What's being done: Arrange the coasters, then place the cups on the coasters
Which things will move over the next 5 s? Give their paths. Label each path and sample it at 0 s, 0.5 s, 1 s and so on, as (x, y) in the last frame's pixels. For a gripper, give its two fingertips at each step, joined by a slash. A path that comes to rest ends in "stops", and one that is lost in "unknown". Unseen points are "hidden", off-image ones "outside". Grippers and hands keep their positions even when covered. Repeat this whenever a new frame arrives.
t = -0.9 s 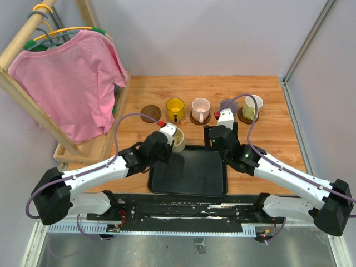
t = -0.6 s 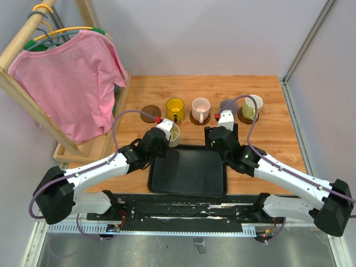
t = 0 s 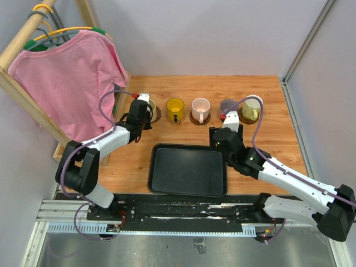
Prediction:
robot's left gripper: (146, 121)/(148, 121) (148, 116)/(150, 116) (147, 118)/(149, 118) (147, 117)/(150, 117) (145, 115)/(151, 115) (137, 113)/(151, 113) (131, 118)/(146, 118) (128, 121)/(144, 119) (120, 125)/(138, 119) (120, 132)/(137, 125) (118, 139)/(134, 129)
robot's right gripper: (214, 137)/(230, 135) (215, 137)/(231, 135) (214, 137)/(230, 135) (212, 138)/(228, 136) (210, 139)/(226, 136) (210, 138)/(226, 136) (230, 131)/(246, 132) (257, 130)/(275, 137) (271, 136)/(289, 150) (269, 137)/(287, 151) (267, 137)/(285, 151)

